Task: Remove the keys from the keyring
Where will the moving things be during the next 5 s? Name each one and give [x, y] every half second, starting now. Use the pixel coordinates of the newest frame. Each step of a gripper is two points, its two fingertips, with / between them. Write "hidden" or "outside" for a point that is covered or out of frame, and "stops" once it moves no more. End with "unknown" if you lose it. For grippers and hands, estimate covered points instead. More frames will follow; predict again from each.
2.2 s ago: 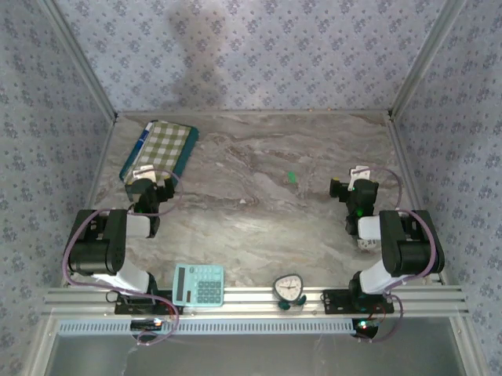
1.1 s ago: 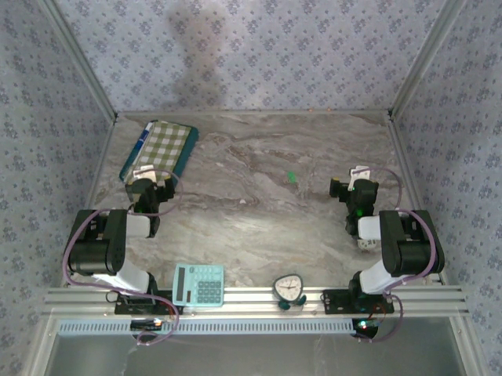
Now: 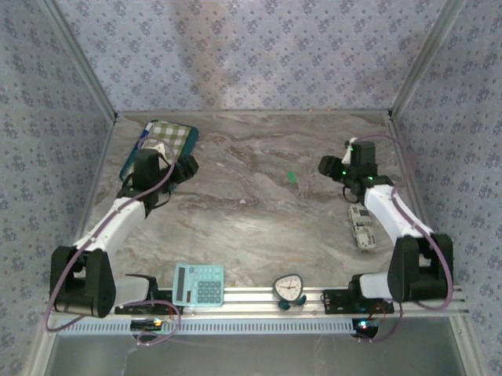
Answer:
robot's left gripper: [177, 171]/[194, 162] [195, 195]/[212, 188] [194, 199]/[211, 192] [194, 201]/[211, 193] [193, 202]/[210, 195] stops
robot's right gripper: [323, 164]/[337, 169] [292, 169]/[303, 171] [285, 173]/[295, 174] [283, 177]/[289, 177] [278, 181]/[286, 181] [280, 182]/[293, 180] [279, 187]/[291, 187] [280, 186]/[292, 187] [277, 183]/[289, 184] [281, 184]/[286, 185] [288, 184]/[288, 185]

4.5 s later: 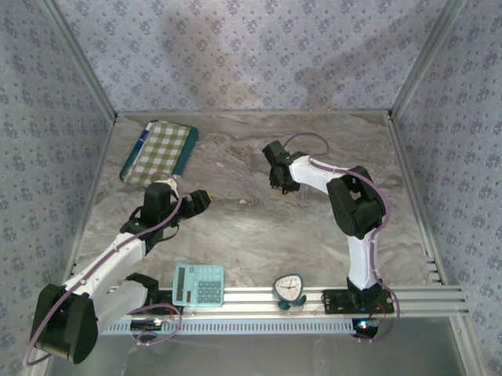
keyring with key and green tag: hidden hidden hidden [264, 157] [257, 162] [252, 162] [249, 163] [249, 166] [249, 166] [248, 164] [248, 161]
robot's left gripper: [191, 204]/[208, 196] [191, 205]/[207, 197] [193, 186]/[210, 180] [219, 151]/[226, 153] [243, 155]/[250, 166] [250, 162]/[256, 176] [254, 170]/[256, 178] [252, 176]/[253, 181] [250, 180]/[250, 180] [249, 169]/[249, 169] [249, 170]/[249, 170]
robot's right gripper: [281, 184]/[286, 185] [288, 185]/[288, 185] [281, 166]/[281, 166] [266, 151]/[267, 151] [258, 155]/[258, 155] [252, 160]/[252, 160] [252, 161]/[252, 161] [254, 160]/[254, 160] [254, 162]/[254, 162] [268, 161]/[277, 154] [272, 169]/[285, 160]

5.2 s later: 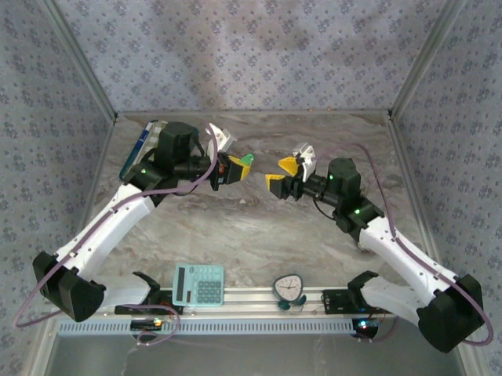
robot's right gripper: [267, 176]/[279, 163] [249, 192]/[261, 173] [251, 176]/[263, 164] [248, 177]/[258, 167] [250, 165]/[255, 161] [260, 161]/[261, 161] [261, 159]/[262, 159] [261, 161]/[262, 160] [257, 166]/[266, 159] [255, 173]/[267, 161] [250, 178]/[260, 164]

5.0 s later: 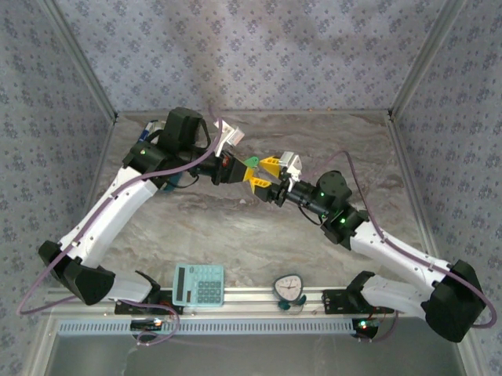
keyring with key and green tag: [252, 163] [252, 163] [252, 162] [252, 162] [252, 162] [249, 162] [251, 164] [257, 175] [255, 185] [251, 182] [249, 182]
robot's left gripper: [252, 173]/[252, 174] [252, 173]/[252, 174] [252, 173]/[252, 173] [252, 173]/[252, 173] [252, 172]/[253, 172] [252, 171]/[252, 171] [235, 182]/[239, 185] [219, 180]/[229, 184] [226, 182]/[233, 188] [241, 183]/[245, 190] [245, 182]/[249, 190]
robot's right gripper: [250, 178]/[260, 164] [249, 174]/[254, 167] [250, 174]/[255, 166] [252, 178]/[258, 169] [251, 175]/[255, 169] [253, 168]/[254, 167] [265, 159]/[265, 159] [265, 176]/[266, 176] [258, 185]/[258, 185] [254, 183]/[254, 182] [252, 184]/[252, 184]

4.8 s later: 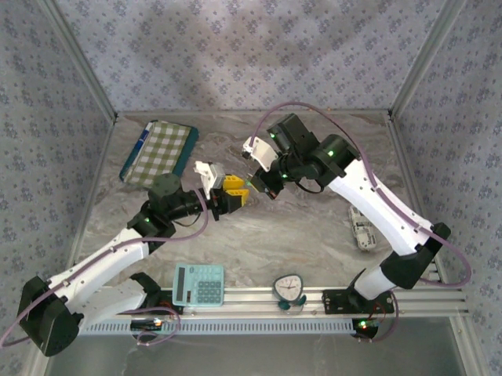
keyring with key and green tag: [249, 182] [249, 181] [249, 182] [250, 182] [250, 183] [251, 180] [250, 184] [250, 184] [251, 178] [250, 171] [251, 174]
robot's left gripper: [244, 183]/[249, 192] [246, 184]/[246, 185] [245, 183]/[246, 184] [245, 188]/[246, 189] [238, 182]/[244, 191] [244, 177]/[250, 189] [248, 181]/[249, 181] [249, 180]/[249, 181] [246, 181]/[246, 181] [246, 184]/[250, 192] [240, 177]/[248, 191]
robot's right gripper: [253, 183]/[253, 183] [252, 185]/[252, 185] [255, 183]/[256, 183] [257, 177]/[258, 177] [256, 181]/[257, 181] [255, 183]/[255, 183] [255, 184]/[255, 184] [257, 183]/[257, 183] [255, 181]/[255, 181] [255, 171]/[255, 171] [255, 172]/[255, 172]

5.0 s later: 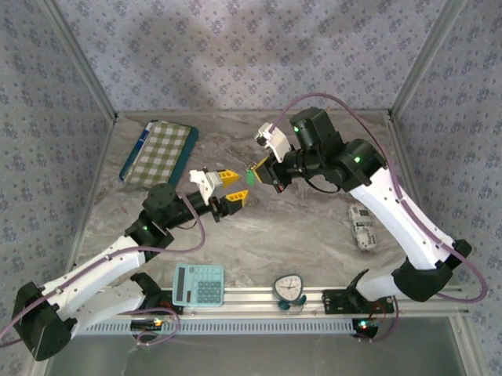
keyring with key and green tag: [251, 174] [251, 175] [250, 176] [251, 175] [251, 170] [254, 169] [256, 170] [259, 170] [262, 171] stops
robot's left gripper: [240, 177]/[248, 191] [243, 171]/[253, 189] [250, 163]/[259, 181] [253, 161]/[261, 179] [256, 166]/[260, 175] [256, 168]/[257, 172] [255, 170]/[256, 171] [256, 168]/[257, 169] [261, 168]/[261, 169] [262, 170]/[262, 171] [262, 172]/[263, 173]
robot's right gripper: [255, 172]/[255, 172] [254, 174]/[254, 174] [254, 177]/[255, 177] [255, 177]/[255, 177] [255, 174]/[256, 174] [258, 174]/[258, 173] [260, 175]/[260, 175] [265, 174]/[265, 174] [272, 173]/[272, 173] [270, 177]/[271, 177] [270, 180]/[270, 180]

